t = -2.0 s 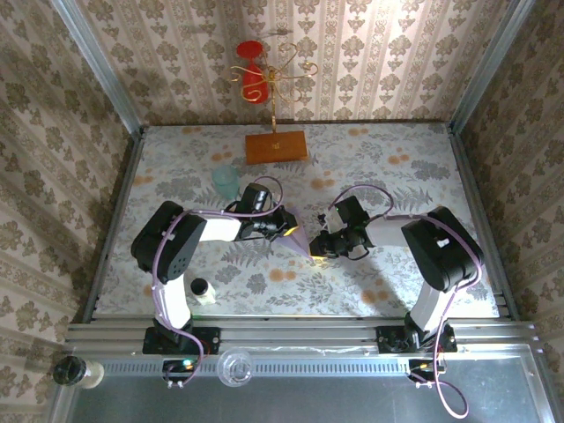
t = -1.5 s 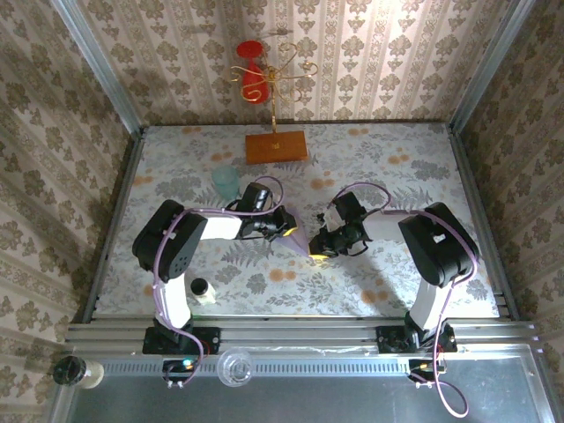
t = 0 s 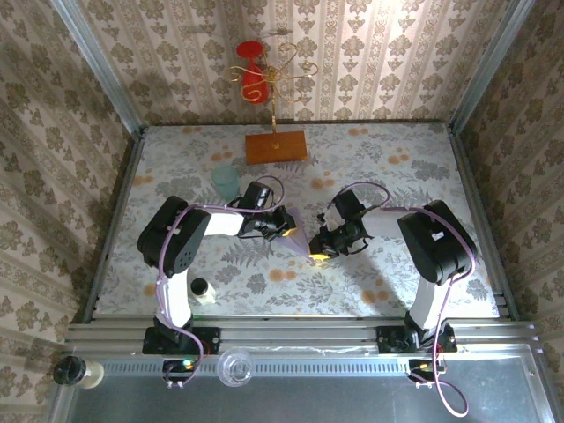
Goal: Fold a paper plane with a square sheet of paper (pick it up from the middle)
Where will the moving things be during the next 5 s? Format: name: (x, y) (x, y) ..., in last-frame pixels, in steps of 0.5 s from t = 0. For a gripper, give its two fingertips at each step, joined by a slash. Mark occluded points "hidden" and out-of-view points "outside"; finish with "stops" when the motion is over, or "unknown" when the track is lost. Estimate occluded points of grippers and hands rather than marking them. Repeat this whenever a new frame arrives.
robot's right gripper: (310, 254)/(313, 255) (310, 245)/(318, 246) (304, 243)/(307, 243) (297, 244)/(299, 244) (299, 245)/(301, 245) (301, 245)/(303, 245) (302, 247)/(304, 247) (304, 248)/(306, 248) (302, 246)/(304, 246) (297, 242)/(298, 242) (299, 245)/(299, 245)

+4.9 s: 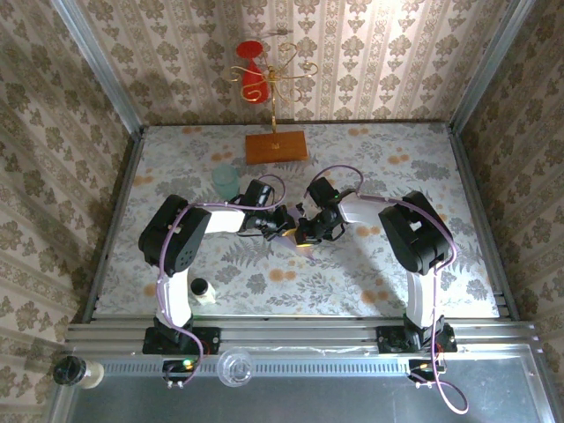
robot's left gripper: (294, 229)/(295, 229) (294, 230)/(295, 229) (294, 230)/(295, 229) (294, 230)/(295, 229) (294, 230)/(295, 229) (294, 229)/(295, 229) (296, 227)/(296, 227) (300, 231)/(300, 230) (300, 236)/(300, 236) (293, 230)/(293, 229) (278, 218)/(279, 217)
robot's right gripper: (298, 244)/(299, 244) (303, 251)/(304, 251) (307, 256)/(308, 256) (312, 261)/(312, 261) (314, 257)/(316, 257) (306, 249)/(306, 249) (307, 251)/(308, 251) stops

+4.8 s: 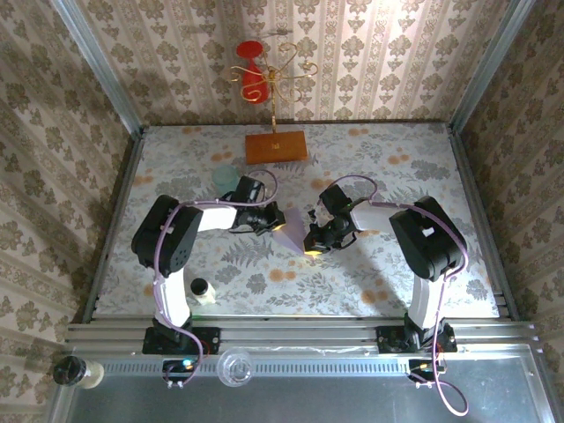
purple folded paper: (291, 233) (291, 233) (291, 233) (291, 233) (291, 233) (291, 233) (291, 233) (288, 222) (289, 215) stops
robot's left gripper: (284, 223)/(284, 222) (275, 215)/(276, 215) (268, 207)/(269, 207) (266, 202)/(269, 201) (259, 207)/(272, 203) (251, 221)/(268, 212) (253, 221)/(271, 211) (278, 241)/(292, 229) (293, 237)/(303, 226) (298, 230)/(303, 224) (297, 232)/(300, 229)
robot's right gripper: (309, 253)/(309, 253) (309, 253)/(309, 253) (309, 253)/(309, 253) (305, 247)/(308, 248) (305, 228)/(311, 230) (301, 226)/(306, 228) (302, 231)/(303, 232) (299, 221)/(299, 221) (300, 210)/(300, 211) (301, 215)/(301, 215) (302, 215)/(305, 220)

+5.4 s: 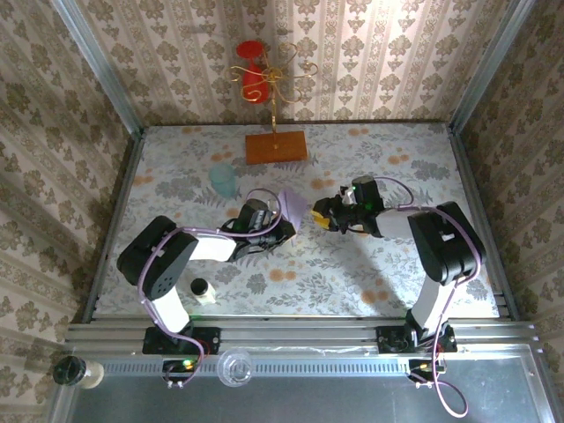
purple folded paper: (292, 210) (286, 191) hidden hidden hidden (289, 211) (292, 212) (299, 220) (300, 226) stops
robot's left gripper: (295, 232)/(296, 231) (287, 215)/(288, 215) (273, 215)/(273, 216) (271, 221)/(275, 224) (277, 220)/(292, 231) (275, 216)/(286, 215) (277, 218)/(287, 217) (288, 230)/(296, 230) (286, 234)/(292, 234) stops
robot's right gripper: (312, 210)/(316, 217) (326, 200)/(335, 206) (345, 200)/(354, 207) (354, 203)/(363, 211) (354, 204)/(363, 212) (347, 203)/(357, 211) (339, 206)/(348, 213) (331, 208)/(341, 215) (320, 234)/(327, 239) (315, 233)/(320, 238) (312, 233)/(316, 237)

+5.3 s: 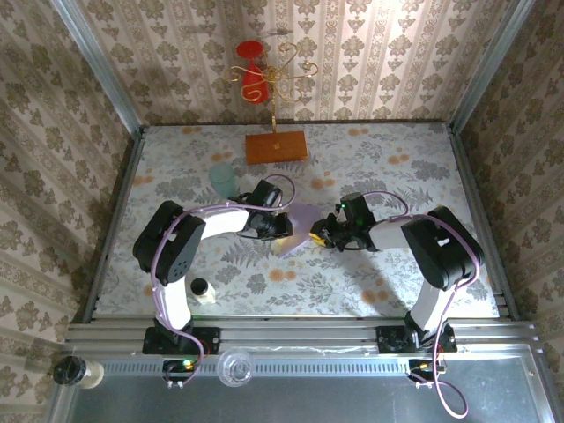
robot's left gripper: (286, 234)/(290, 233) (285, 234)/(290, 233) (284, 233)/(288, 232) (283, 233)/(288, 232) (274, 220)/(291, 221) (281, 224)/(299, 236) (287, 224)/(300, 238) (295, 229)/(302, 239) (295, 231)/(298, 234) (290, 230)/(291, 230) (297, 228)/(297, 228)
robot's right gripper: (311, 232)/(314, 236) (310, 232)/(312, 234) (309, 231)/(311, 234) (308, 229)/(309, 231) (312, 222)/(312, 222) (308, 219)/(308, 219) (308, 221)/(308, 221) (307, 221)/(308, 221) (307, 219)/(309, 223) (314, 209)/(324, 222) (311, 214)/(328, 223)

